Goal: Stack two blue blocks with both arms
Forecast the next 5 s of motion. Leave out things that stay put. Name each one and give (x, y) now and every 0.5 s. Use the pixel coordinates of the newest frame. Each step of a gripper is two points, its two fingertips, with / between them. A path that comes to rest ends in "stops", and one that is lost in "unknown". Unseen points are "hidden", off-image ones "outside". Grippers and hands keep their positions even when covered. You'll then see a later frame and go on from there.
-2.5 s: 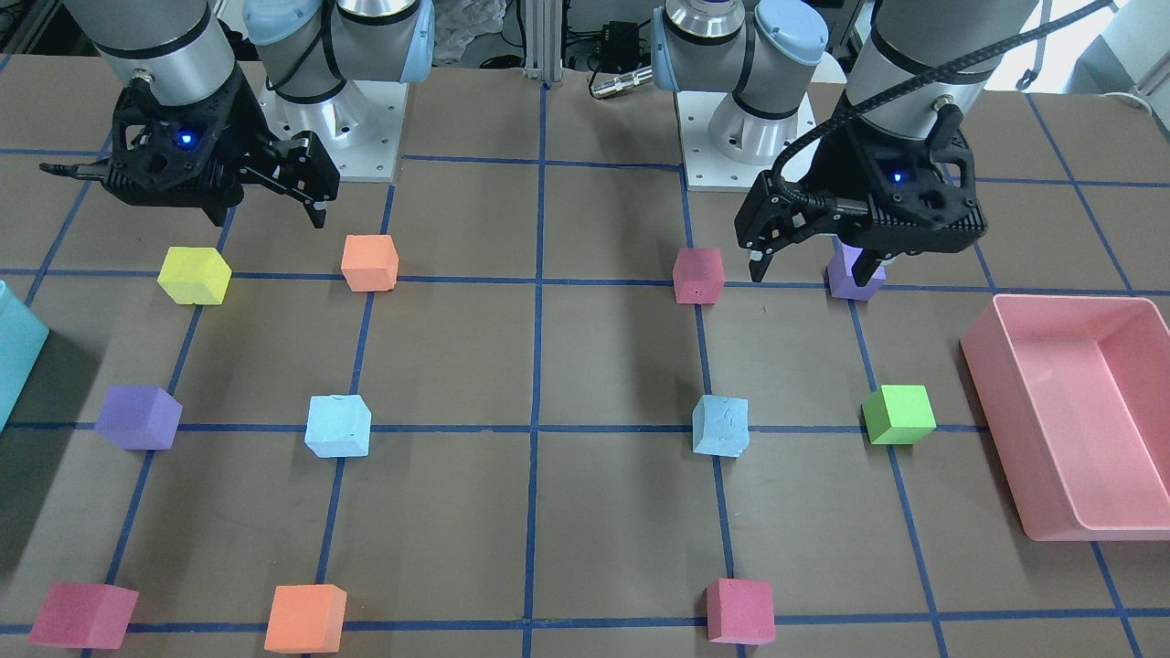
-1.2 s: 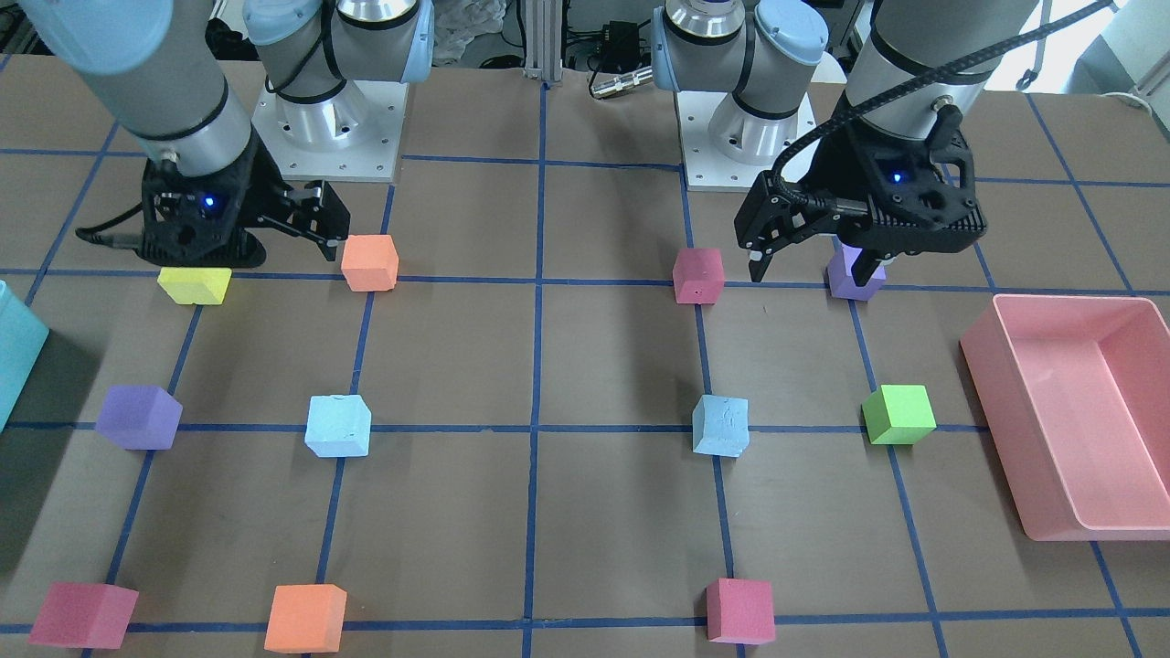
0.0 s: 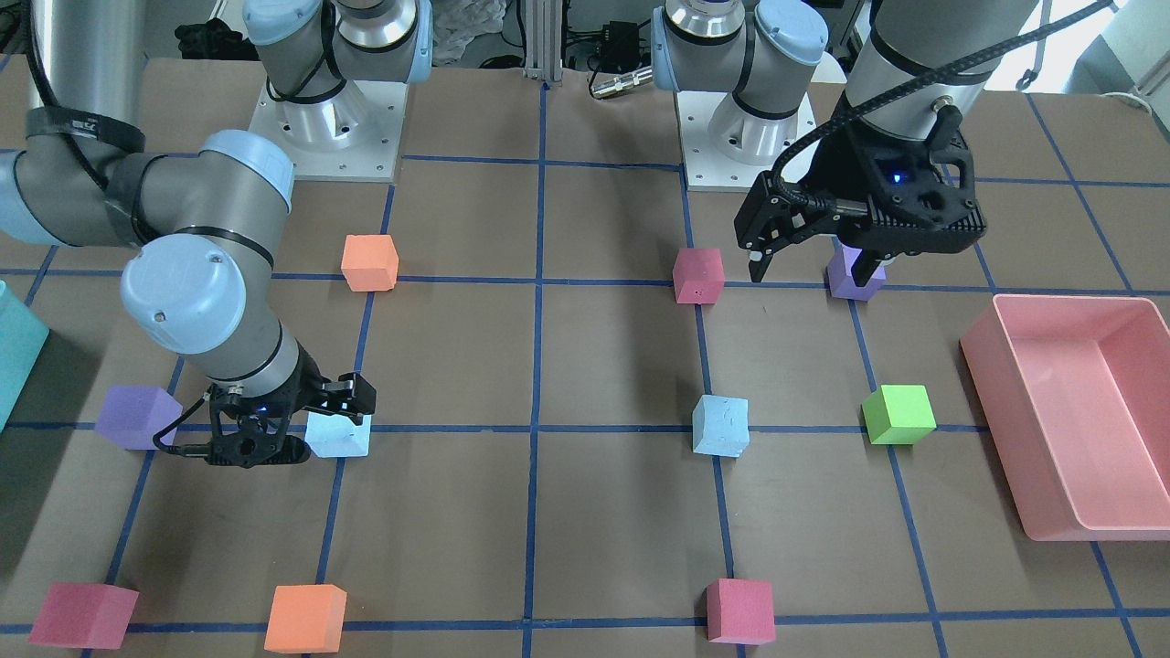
light blue block: (338, 426) (338, 426) (335, 419) (332, 414) (331, 413) (331, 414) (331, 417) (329, 417) (325, 422) (383, 474) (442, 528)
robot's right gripper: (357, 418)/(283, 420) (372, 412)/(303, 414) (364, 453)/(306, 459) (334, 463)/(334, 463) (329, 472)/(301, 476) (344, 437)/(276, 428) (348, 424)/(282, 408) (351, 423)/(294, 408) (339, 428)/(300, 418) (349, 459)/(304, 453) (448, 516)/(405, 517)

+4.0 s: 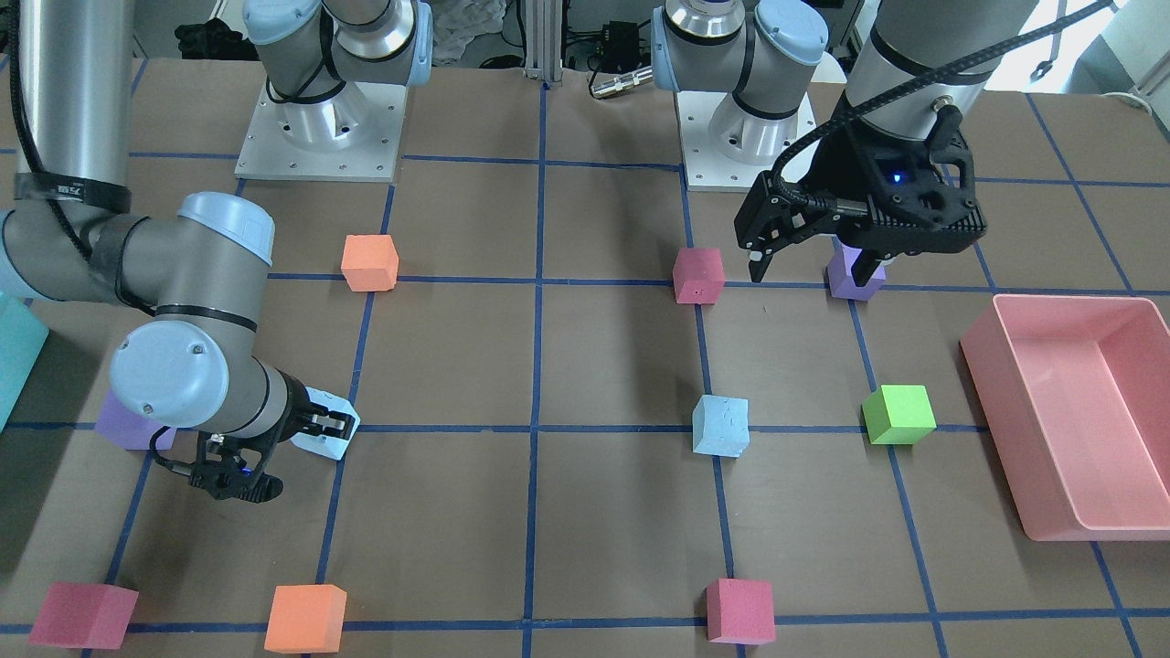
light blue block: (325, 422) (385, 476) (444, 530) (486, 550) (523, 561) stops
light blue block: (720, 426) (720, 426) (720, 426) (720, 426) (720, 426) (720, 426) (720, 426) (720, 426) (720, 431) (697, 458) (641, 517)
robot's left gripper: (850, 280)/(756, 277) (850, 279)/(756, 276) (854, 279)/(760, 276) (860, 309)/(770, 309) (842, 382)/(761, 383) (821, 416)/(746, 417) (793, 426)/(725, 427) (763, 417)/(699, 416) (753, 423)/(696, 418) (751, 446)/(712, 443) (702, 493)/(660, 495)
robot's right gripper: (339, 428)/(299, 418) (351, 460)/(306, 455) (452, 518)/(408, 519) (529, 552)/(487, 554) (545, 553)/(504, 555) (561, 564)/(493, 568) (545, 543)/(465, 548) (436, 497)/(349, 501) (342, 413)/(253, 419) (344, 328)/(260, 327) (346, 293)/(263, 289)

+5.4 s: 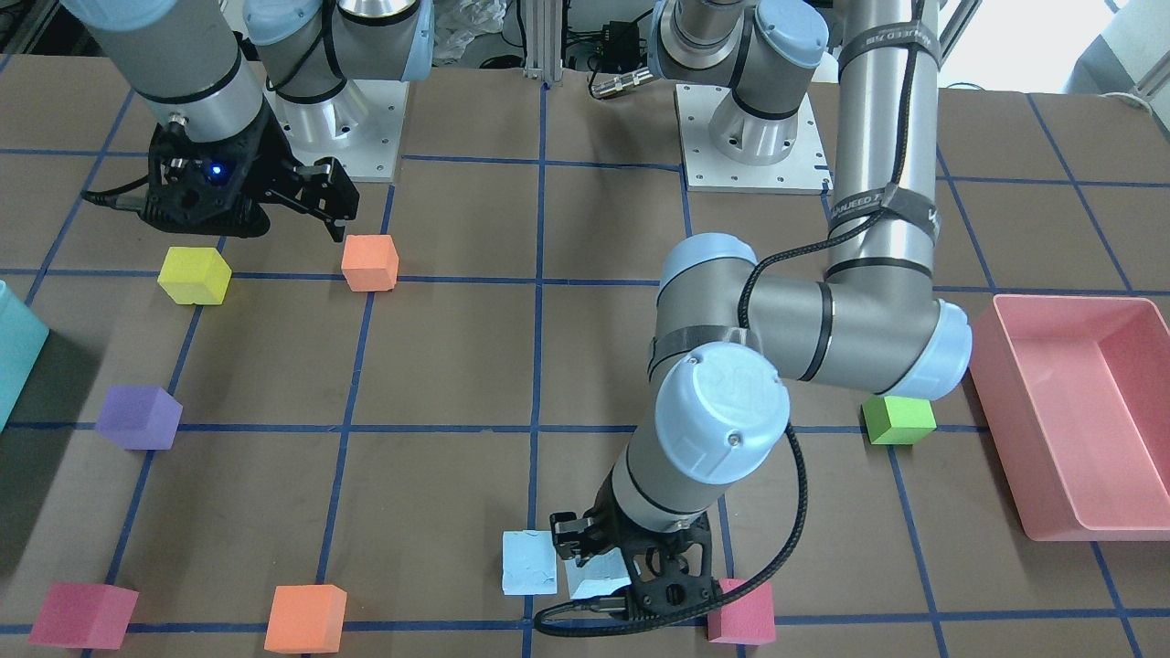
light blue block: (596, 565) (572, 562) (547, 559) (528, 557) stops
robot's left gripper: (624, 551)/(585, 555) (579, 557)/(539, 562) (567, 545)/(527, 549) (560, 543)/(521, 547) (556, 543)/(517, 547) (555, 546)/(515, 550) (553, 550)/(513, 553) (547, 553)/(508, 556) (563, 547)/(490, 553) (621, 516)/(532, 519) (790, 349)/(695, 342)
robot's right gripper: (338, 237)/(252, 232) (324, 213)/(234, 208) (342, 210)/(253, 209) (294, 227)/(206, 219) (287, 226)/(199, 217) (288, 234)/(201, 224) (267, 218)/(176, 205) (282, 210)/(190, 199) (288, 212)/(196, 202) stops

